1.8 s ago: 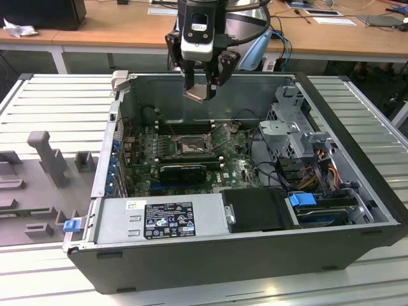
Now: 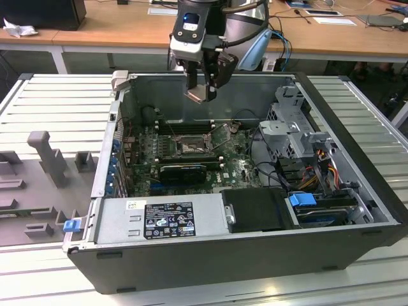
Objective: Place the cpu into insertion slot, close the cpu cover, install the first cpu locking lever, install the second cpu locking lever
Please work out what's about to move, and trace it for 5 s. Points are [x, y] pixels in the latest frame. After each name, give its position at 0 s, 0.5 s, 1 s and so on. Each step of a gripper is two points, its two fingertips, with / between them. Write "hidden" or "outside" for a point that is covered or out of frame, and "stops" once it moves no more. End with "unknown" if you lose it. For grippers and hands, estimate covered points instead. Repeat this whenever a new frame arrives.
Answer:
silver CPU chip: [200, 93] [200, 94] [201, 94] [201, 94] [201, 94] [202, 95] [202, 96] [203, 98] [203, 102] [202, 107] [202, 109]
gripper: [209, 100]/[194, 90] [209, 101]/[194, 91] [209, 101]/[195, 91] [209, 102]/[196, 91] [209, 102]/[196, 91] [209, 103]/[197, 92] [208, 105]/[199, 92] [207, 106]/[200, 93] [206, 112]/[201, 99] [205, 116]/[201, 102] [205, 118]/[201, 104]

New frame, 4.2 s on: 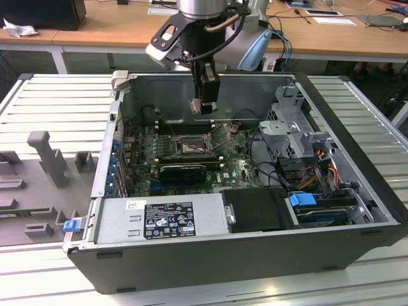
silver CPU chip: [203, 105] [202, 108] [202, 110] [202, 111] [202, 112] [202, 113] [202, 114] [202, 115] [202, 117] stops
gripper: [206, 114]/[201, 101] [205, 117]/[201, 103] [205, 118]/[201, 105] [205, 119]/[200, 106] [205, 120]/[200, 107] [205, 121]/[200, 108] [204, 123]/[200, 109] [204, 124]/[200, 111] [204, 125]/[200, 112] stops

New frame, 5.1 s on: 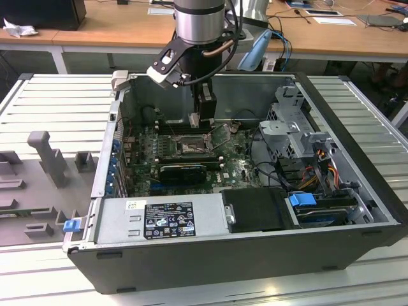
silver CPU chip: [201, 120] [201, 122] [201, 124] [201, 125] [200, 129] [200, 133] [199, 135] [198, 137] [197, 138] [194, 140] [193, 141]
gripper: [204, 128]/[200, 115] [204, 130]/[200, 117] [203, 132]/[199, 118] [203, 133]/[199, 120] [203, 138]/[199, 125] [201, 143]/[200, 129] [200, 145]/[199, 131] [200, 146]/[198, 132] [198, 146]/[197, 133] [194, 148]/[193, 135] [194, 150]/[192, 137]

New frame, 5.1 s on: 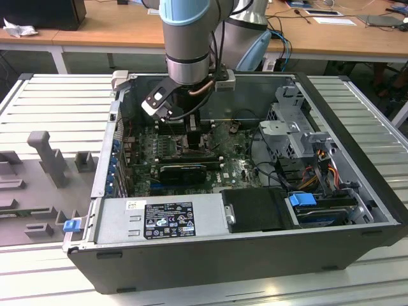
gripper: [194, 150]/[192, 137] [193, 152]/[192, 139] [193, 153]/[191, 140] [193, 154]/[191, 139] [193, 152]/[191, 138] [193, 147]/[192, 140] [192, 143]/[192, 142] [193, 141]/[193, 141] [193, 141]/[193, 141] stops

